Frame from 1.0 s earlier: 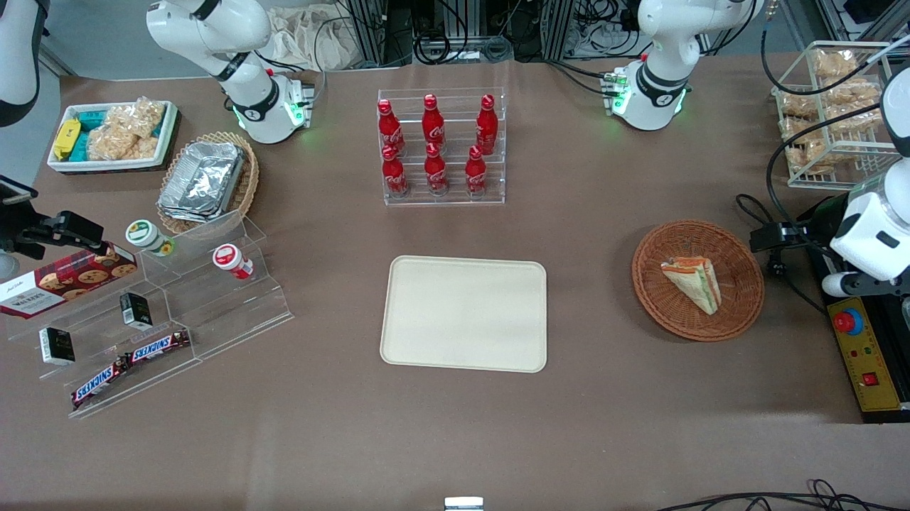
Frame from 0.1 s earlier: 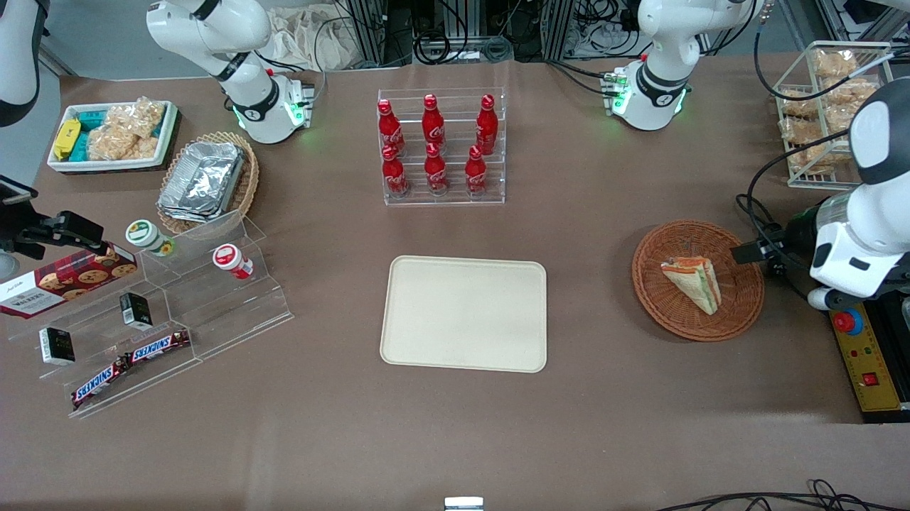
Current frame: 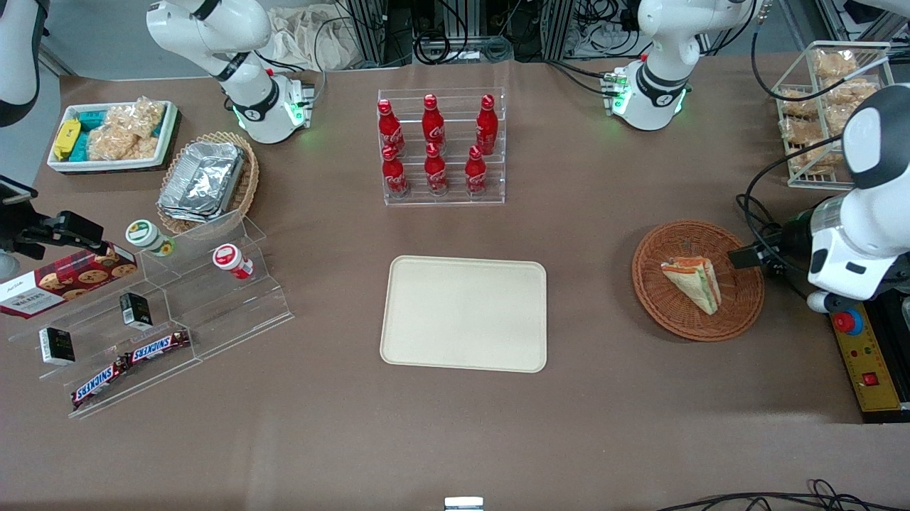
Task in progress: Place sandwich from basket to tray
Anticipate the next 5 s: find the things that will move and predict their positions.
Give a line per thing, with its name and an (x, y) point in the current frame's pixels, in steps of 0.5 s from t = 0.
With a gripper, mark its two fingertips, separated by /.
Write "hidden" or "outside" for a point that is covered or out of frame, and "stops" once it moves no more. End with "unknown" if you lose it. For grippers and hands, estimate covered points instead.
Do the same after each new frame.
wrapped triangular sandwich: (694, 281) (694, 281) (694, 281) (695, 281) (705, 282) (715, 283) (659, 298) (571, 312) hidden (513, 321) (513, 321)
gripper: (735, 265)/(779, 244) (711, 291)/(737, 260) (704, 288)/(723, 257) (696, 284)/(716, 253) (693, 288)/(707, 267) (714, 286)/(722, 276) (671, 292)/(678, 287) (553, 319)/(560, 317) (516, 316)/(522, 315) (505, 320)/(526, 316) (587, 334)/(630, 316)

